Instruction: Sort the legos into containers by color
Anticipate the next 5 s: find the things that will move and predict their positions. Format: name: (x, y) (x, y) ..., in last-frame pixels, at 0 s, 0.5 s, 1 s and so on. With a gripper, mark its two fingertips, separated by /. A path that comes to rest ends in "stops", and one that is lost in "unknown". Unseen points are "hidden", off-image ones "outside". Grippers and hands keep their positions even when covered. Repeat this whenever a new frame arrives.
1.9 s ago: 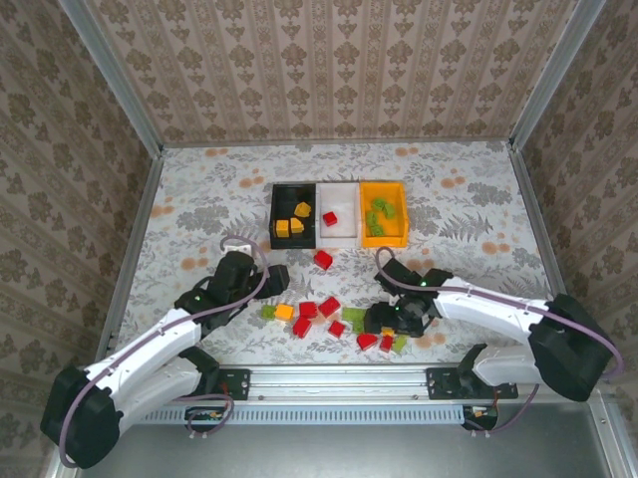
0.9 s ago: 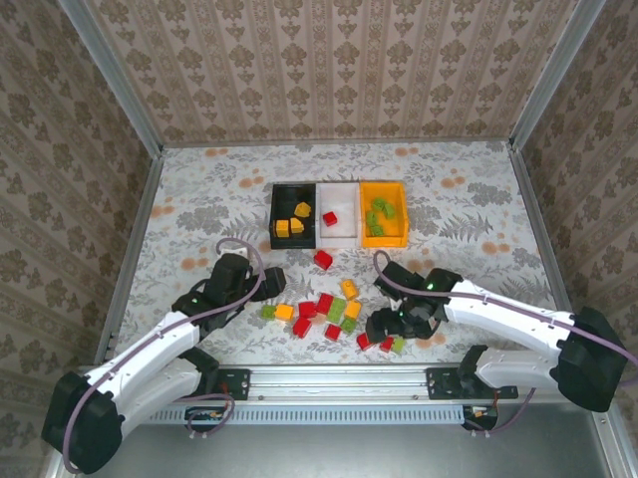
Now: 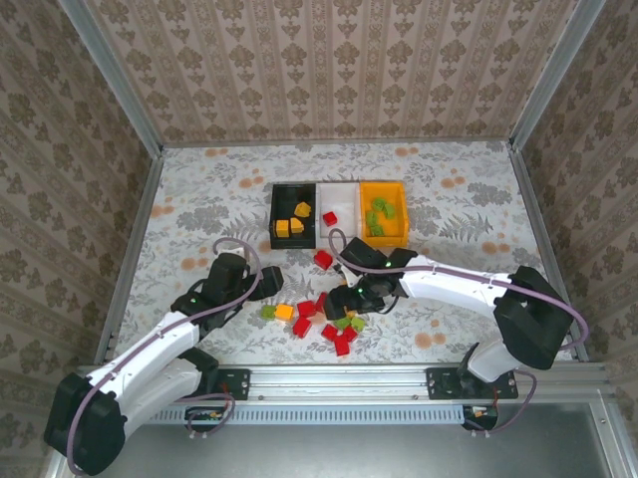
yellow square lego: (352, 310) hidden hidden hidden hidden hidden (286, 214) (286, 214) (286, 214) (286, 214) hidden
robot's left gripper: (244, 281)/(276, 274) (244, 282)/(275, 275) (245, 283)/(276, 276) (246, 284)/(276, 277) (242, 278)/(273, 271) (241, 285)/(273, 278) (267, 286)/(297, 288) (298, 286)/(325, 298) (301, 294)/(323, 306) (293, 289)/(320, 304) (293, 297)/(316, 312)
robot's right gripper: (330, 314)/(354, 310) (348, 317)/(371, 309) (352, 305)/(371, 300) (358, 302)/(371, 298) (306, 241)/(320, 237) (277, 210)/(300, 206) (305, 216)/(332, 214) (352, 234)/(378, 238) (362, 226)/(388, 232) (367, 222)/(392, 229) (369, 223)/(395, 229)

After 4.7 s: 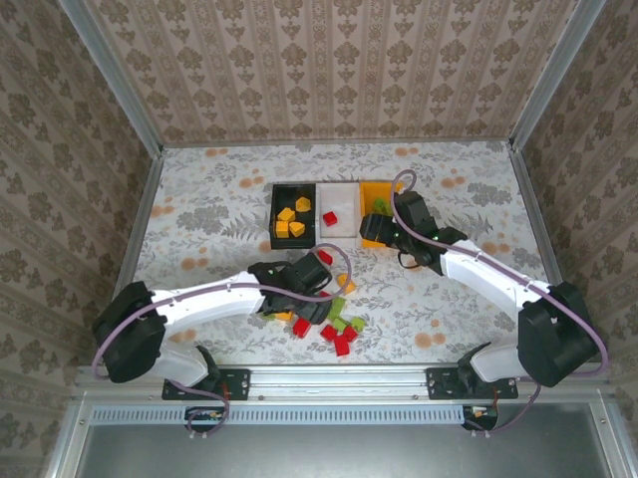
yellow oblong lego: (346, 283) (346, 283) (346, 283) (346, 283) (346, 283) (346, 283) hidden hidden (301, 213) stops
robot's left gripper: (294, 292)/(320, 308) (296, 298)/(314, 310) (301, 301)/(310, 307) (330, 222)/(340, 226) (324, 205)/(348, 211) (289, 214)/(324, 218) (246, 265)/(280, 261) (239, 274)/(274, 269) (232, 283)/(267, 277) stops
robot's right gripper: (367, 224)/(393, 231) (372, 221)/(397, 228) (377, 222)/(402, 230) (383, 225)/(408, 233) (379, 236)/(404, 243) (338, 276)/(360, 271) (340, 284)/(354, 279) (327, 264)/(337, 260) (287, 208)/(298, 205) (292, 213)/(318, 206) (347, 301)/(372, 291)

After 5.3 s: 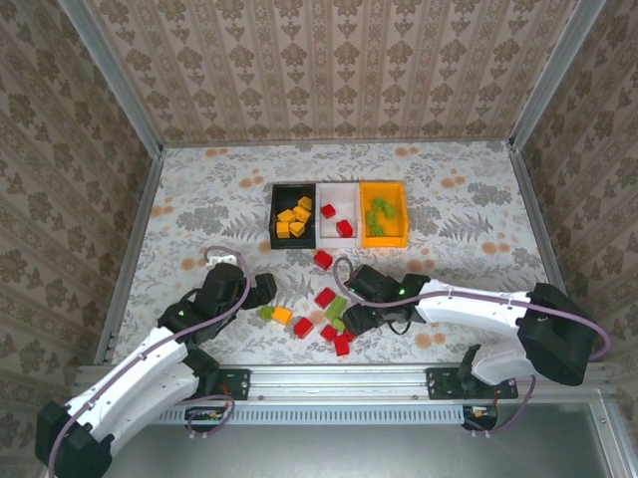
small green lego: hidden hidden (383, 317) hidden hidden hidden (379, 230) (379, 230) (379, 230) (379, 230) hidden
robot's right gripper: (351, 322)/(371, 311) (364, 310)/(388, 301) (372, 312)/(394, 304) (380, 300)/(391, 297) (370, 213)/(381, 214) (358, 209)/(384, 210) (352, 317)/(373, 305) (344, 363)/(364, 345) (330, 355)/(347, 339) (355, 339)/(364, 331) (335, 230)/(345, 227)

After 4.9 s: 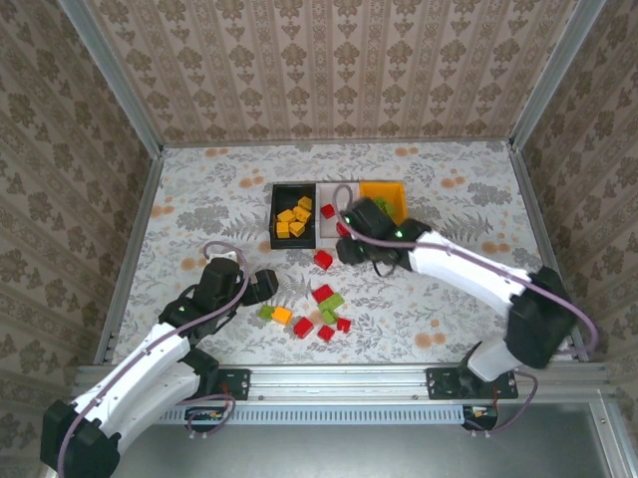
small red lego: (343, 325) (343, 325) (343, 325) hidden hidden hidden hidden hidden (344, 216) hidden hidden
robot's left gripper: (239, 285)/(271, 277) (240, 285)/(271, 277) (240, 285)/(271, 277) (239, 286)/(271, 278) (239, 287)/(270, 278) (241, 286)/(272, 278) (243, 287)/(274, 279) (271, 279)/(302, 282) (295, 312)/(315, 326) (301, 319)/(310, 326) (320, 260)/(329, 265)
robot's right gripper: (344, 250)/(354, 247) (322, 209)/(342, 206) (323, 253)/(348, 244) (338, 326)/(359, 310) (344, 323)/(350, 318) (341, 258)/(349, 255) (333, 210)/(347, 208) (341, 214)/(366, 212) (360, 242)/(384, 242) (366, 232)/(391, 233) (377, 243)/(402, 245)

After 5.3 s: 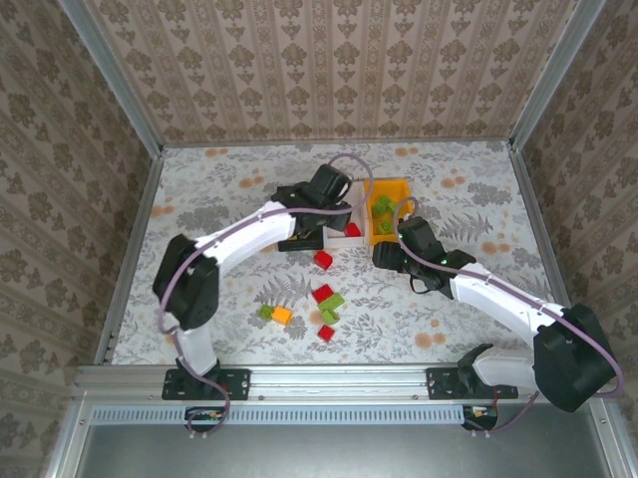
robot's left gripper: (335, 211)/(344, 214) (328, 204)/(352, 213) (307, 243)/(340, 258) (269, 302)/(302, 314) (279, 308)/(304, 317) (270, 310)/(298, 319) (284, 315)/(307, 324) (293, 315)/(315, 324) (299, 316)/(318, 324) (304, 312)/(322, 320) (300, 306)/(313, 313)

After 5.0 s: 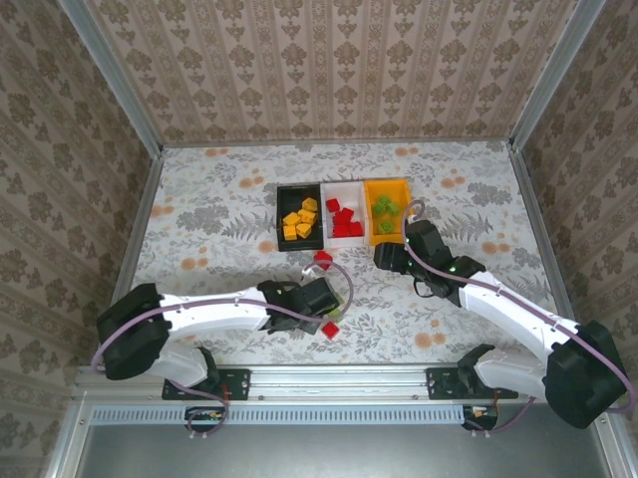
robot's left gripper: (301, 307)/(314, 313) (285, 224)/(299, 226) (282, 204)/(304, 206) (255, 212)/(291, 211) (206, 267)/(240, 254) (208, 266)/(240, 252) (259, 263)/(292, 260) (287, 273)/(320, 278) (307, 283)/(338, 293) (297, 285)/(320, 293) (286, 289)/(307, 295)
robot's right gripper: (380, 251)/(405, 253) (380, 250)/(406, 253) (379, 253)/(405, 254) (318, 292)/(342, 279) (273, 320)/(290, 300) (281, 314)/(288, 305) (338, 249)/(348, 245) (383, 202)/(399, 205) (364, 208)/(390, 209) (370, 215)/(397, 217) (373, 216)/(400, 218)

